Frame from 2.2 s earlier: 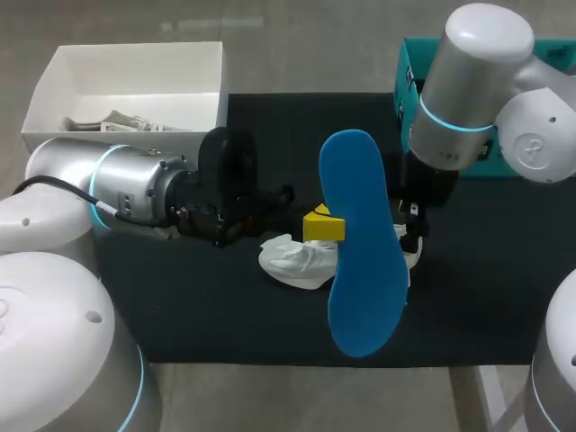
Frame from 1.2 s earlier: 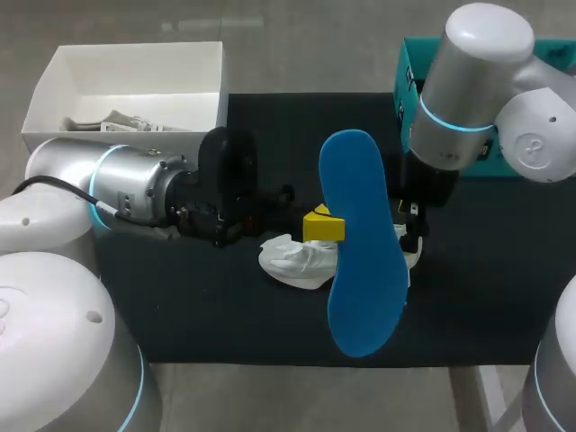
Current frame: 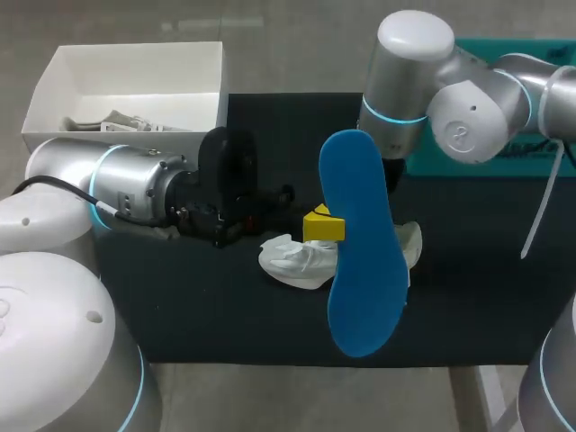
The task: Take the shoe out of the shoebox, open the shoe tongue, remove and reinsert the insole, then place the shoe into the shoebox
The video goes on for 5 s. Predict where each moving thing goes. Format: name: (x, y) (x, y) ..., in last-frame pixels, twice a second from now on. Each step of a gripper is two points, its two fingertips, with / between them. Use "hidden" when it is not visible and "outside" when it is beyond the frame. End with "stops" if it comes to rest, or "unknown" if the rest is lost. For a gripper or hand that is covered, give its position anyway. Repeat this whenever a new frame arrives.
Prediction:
white sneaker: (340, 255) (341, 242) (341, 221) (337, 202) (338, 204) (342, 210) (344, 214) (345, 217) stops
right gripper: (362, 229)/(366, 241) (360, 222)/(363, 229) (359, 206)/(361, 211) (355, 192)/(358, 196) (354, 201)/(358, 204) (357, 211)/(362, 213) (356, 208)/(368, 215) (352, 196)/(375, 211) (348, 185)/(382, 208) (352, 147)/(383, 181) (379, 102)/(394, 147)

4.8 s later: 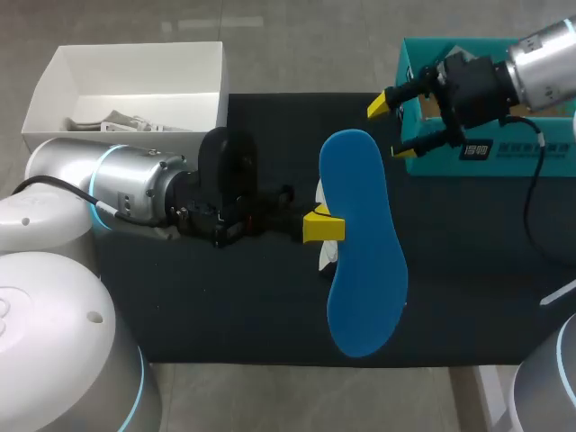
blue and black insole: (364, 243) (364, 243) (348, 229) (319, 178) (324, 143) (323, 133) (322, 151) (350, 136) (371, 137) (370, 149) (360, 158)
left gripper: (345, 229)/(340, 225) (345, 229)/(340, 225) (332, 224)/(330, 217) (305, 178)/(304, 171) (309, 148)/(310, 143) (308, 143)/(310, 138) (306, 167)/(310, 160) (335, 153)/(339, 146) (351, 153)/(360, 141) (319, 160)/(352, 133) (300, 127)/(356, 101)
right gripper: (368, 116)/(392, 156) (396, 81)/(397, 134) (398, 84)/(392, 137) (398, 84)/(392, 137) (398, 84)/(392, 137) (397, 84)/(392, 137) (394, 85)/(390, 137) (382, 91)/(381, 136) (374, 110)/(376, 129) (371, 126)/(373, 131) (360, 135)/(362, 140)

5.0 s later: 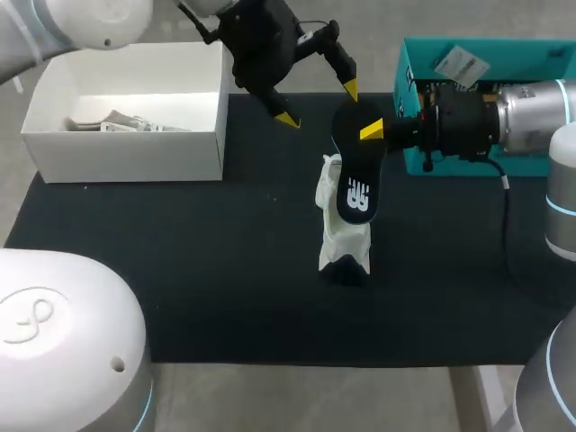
blue and black insole: (360, 158) (354, 161) (353, 162) (355, 162) (364, 157) (365, 150) (366, 144) (364, 144) (362, 144) (360, 151) (355, 172)
left gripper: (300, 127)/(356, 101) (304, 105)/(368, 86) (307, 99)/(373, 85) (319, 98)/(385, 80) (308, 121)/(365, 95) (321, 132)/(362, 100) (335, 143)/(359, 104) (350, 138)/(357, 116) (359, 127)/(363, 121) (358, 133)/(361, 128) (351, 155)/(354, 150)
right gripper: (360, 135)/(362, 140) (355, 135)/(356, 140) (354, 136)/(356, 141) (356, 137)/(358, 142) (365, 130)/(367, 135) (367, 123)/(368, 128) (368, 117)/(370, 122) (366, 116)/(368, 121) (365, 114)/(367, 124) (376, 117)/(380, 146) (409, 142)/(420, 182)

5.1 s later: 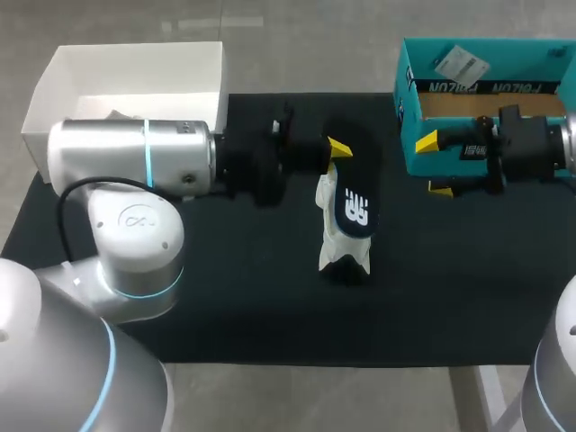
blue and black insole: (355, 176) (348, 190) (349, 202) (343, 200) (346, 204) (338, 233) (336, 230) (334, 226) (331, 222) (333, 231) (348, 234)
left gripper: (349, 159)/(353, 154) (342, 173)/(346, 167) (345, 185)/(348, 178) (335, 188)/(338, 180) (337, 192)/(341, 184) (325, 219)/(329, 212) (325, 218)/(330, 212) (325, 217)/(331, 212) (326, 216)/(331, 212) (328, 224)/(333, 220) (344, 228)/(349, 223)
right gripper: (416, 148)/(428, 189) (445, 151)/(461, 192) (458, 160)/(477, 198) (489, 149)/(506, 187) stops

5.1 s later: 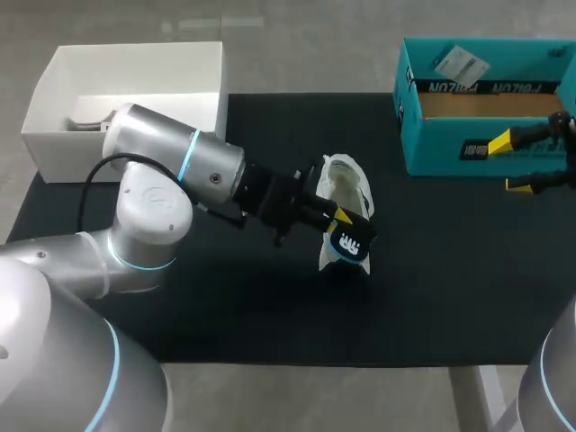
blue and black insole: (352, 234) (353, 230) (350, 224) (349, 218) (348, 219) (348, 220) (348, 214) (348, 211) (349, 210) (349, 208) (348, 205)
left gripper: (347, 229)/(353, 223) (346, 226)/(352, 221) (343, 222)/(347, 217) (343, 218)/(347, 212) (340, 224)/(353, 199) (340, 225)/(351, 208) (340, 222)/(347, 213) (340, 221)/(347, 211) (341, 225)/(351, 207) (340, 223)/(344, 219) (337, 218)/(341, 214)

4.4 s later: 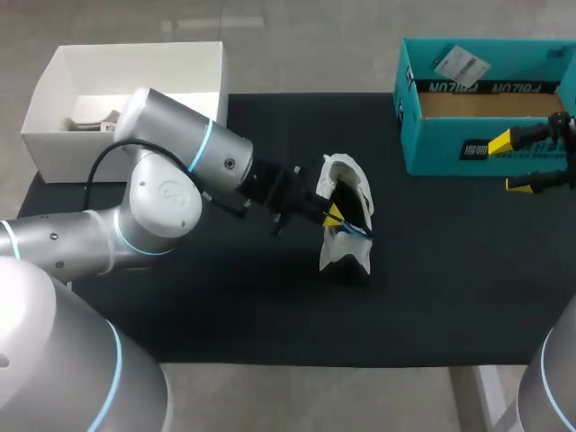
left gripper: (341, 224)/(345, 220) (338, 219)/(342, 215) (335, 214)/(338, 210) (336, 221)/(342, 210) (337, 227)/(345, 210) (339, 229)/(347, 212) (344, 223)/(347, 219) (344, 224)/(350, 216) (339, 231)/(349, 213) (338, 227)/(342, 223) (334, 221)/(338, 217)

